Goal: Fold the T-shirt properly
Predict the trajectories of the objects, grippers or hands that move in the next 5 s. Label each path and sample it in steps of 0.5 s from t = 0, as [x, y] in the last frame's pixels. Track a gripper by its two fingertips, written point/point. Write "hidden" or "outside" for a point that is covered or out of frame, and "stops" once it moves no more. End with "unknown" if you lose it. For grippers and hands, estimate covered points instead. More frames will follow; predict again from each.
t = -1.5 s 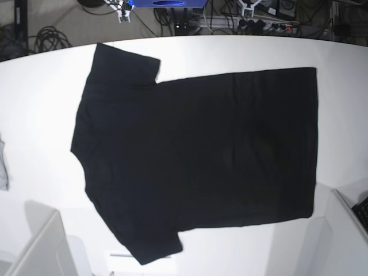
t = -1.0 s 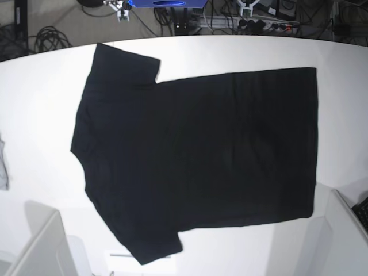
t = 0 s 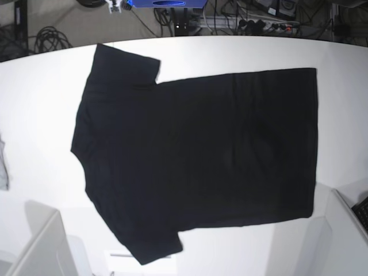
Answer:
black T-shirt: [190, 151] [190, 151] [190, 151] [190, 151] [190, 151] [190, 151] [190, 151] [190, 151] [190, 151] [191, 147] [191, 141]
robot's left gripper: outside outside [324, 5]/[324, 5] [346, 41]/[346, 41] [349, 51]/[345, 51] [345, 64]/[331, 68] [353, 71]/[341, 78] [328, 69]/[317, 75] [312, 81]/[307, 85] [305, 82]/[305, 82] [318, 73]/[317, 73]
robot's right gripper: outside outside [67, 19]/[67, 19] [76, 66]/[76, 66] [97, 81]/[81, 78] [93, 74]/[79, 69] [113, 72]/[99, 69] [106, 68]/[106, 68] [105, 68]/[105, 68] [105, 65]/[104, 65] [104, 56]/[103, 56]

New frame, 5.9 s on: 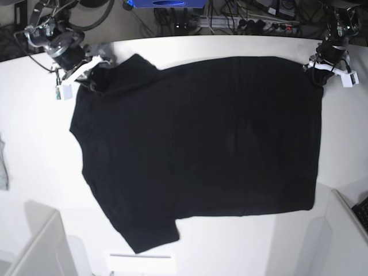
black T-shirt: [191, 141] [192, 149] [193, 157] [194, 160] [194, 164] stops
robot's left gripper: [314, 88]/[314, 89] [318, 99]/[318, 100] [321, 115]/[320, 115] [322, 118]/[322, 119] [324, 123]/[324, 124] [324, 134]/[324, 134] [323, 132]/[322, 133] [324, 133]/[323, 133] [324, 138]/[324, 138] [336, 149]/[318, 163] [348, 103]/[335, 119]
robot's right gripper: [100, 95]/[99, 95] [100, 119]/[99, 119] [105, 131]/[105, 131] [108, 148]/[108, 148] [115, 158]/[114, 158] [129, 159]/[128, 159] [127, 167]/[126, 167] [124, 168]/[123, 168] [119, 167]/[118, 166] [111, 167]/[103, 162] [92, 137]/[80, 124]

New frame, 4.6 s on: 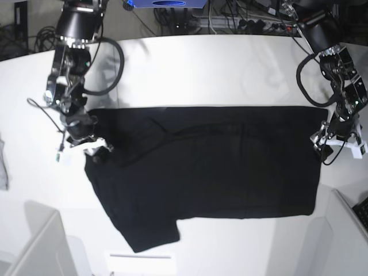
black T-shirt: [195, 166] [195, 166] [195, 166] [196, 164] [200, 155] [202, 140] [202, 128] [201, 116] [200, 112] stops
robot's left gripper: [337, 147]/[319, 161] [344, 98]/[331, 114] [332, 108]/[321, 124] [318, 119]/[316, 121] [330, 113]/[329, 114] [329, 93]/[329, 93] [326, 72]/[325, 72] [326, 64]/[325, 65] [326, 63]/[325, 63] [349, 51]/[337, 61] outside/[360, 105]
robot's right gripper: [99, 165]/[91, 159] [93, 126]/[82, 113] [93, 124]/[84, 110] [90, 127]/[84, 117] [82, 118]/[82, 118] [81, 99]/[81, 99] [81, 81]/[80, 80] [85, 68]/[84, 68] [85, 62]/[84, 62] [77, 68]/[69, 58] [66, 125]/[57, 115]

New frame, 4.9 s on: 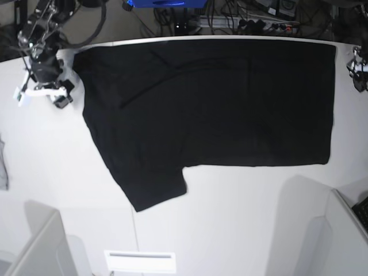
robot's left gripper: outside/[359, 94] outside/[363, 139] outside/[353, 162] outside/[352, 159] [366, 144]/[349, 152] [350, 160]/[333, 168] [335, 164]/[318, 170] [334, 157]/[317, 163] [324, 161]/[323, 162] [323, 173]/[322, 173] [320, 170]/[320, 170]
robot's right gripper: [62, 111]/[53, 101] [76, 161]/[66, 153] [97, 198]/[82, 188] [124, 196]/[106, 191] [129, 191]/[119, 189] [124, 189]/[123, 189] [124, 189]/[124, 189] [124, 189]/[123, 189] [124, 187]/[124, 187] [121, 191]/[121, 191] [116, 197]/[115, 197]

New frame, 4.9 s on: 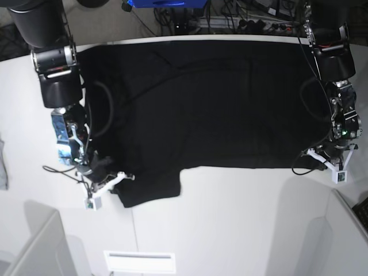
black T-shirt: [200, 111] [201, 110] [203, 106] [206, 99] [205, 94] [205, 89] [204, 84] [204, 82] stops
robot's left gripper: [320, 169]/[320, 169] [329, 163]/[328, 163] [322, 151]/[321, 152] [331, 147]/[331, 148] [330, 145]/[330, 145] [334, 130]/[334, 130] [335, 120]/[335, 120] [335, 106]/[335, 106] [336, 99]/[335, 99] [337, 95]/[332, 95] [355, 100]/[329, 103]
robot's right gripper: [119, 195]/[118, 195] [111, 188]/[110, 188] [103, 177]/[102, 177] [96, 160]/[96, 160] [92, 147]/[92, 147] [91, 134]/[91, 134] [89, 118]/[89, 118] [99, 103]/[99, 103] [92, 96]/[92, 96] [96, 92]/[87, 88] [92, 100]/[82, 97]

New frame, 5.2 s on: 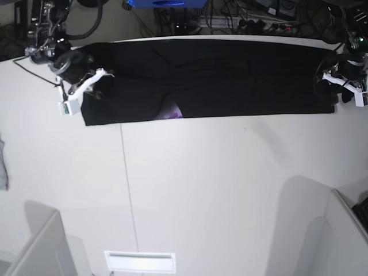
black T-shirt: [204, 80] [205, 81] [204, 109] [203, 129] [203, 129] [203, 129] [203, 129] [204, 128] [205, 127] [207, 126] [201, 125]
robot's left gripper: [342, 102]/[329, 104] [324, 93]/[324, 93] [322, 120]/[322, 120] [321, 138]/[321, 138] [337, 148]/[337, 148] [344, 128]/[323, 139] [335, 133]/[314, 145] [322, 137]/[314, 142] [319, 138]/[317, 139] [323, 139]/[321, 140] [301, 140]/[299, 140]
robot's right gripper: [106, 101]/[104, 101] [106, 98]/[106, 98] [105, 128]/[104, 128] [95, 145]/[95, 145] [93, 162]/[93, 162] [100, 144]/[99, 144] [100, 136]/[100, 136] [101, 131]/[101, 131] [101, 129]/[101, 129] [104, 126]/[104, 126] [105, 127]/[104, 127]

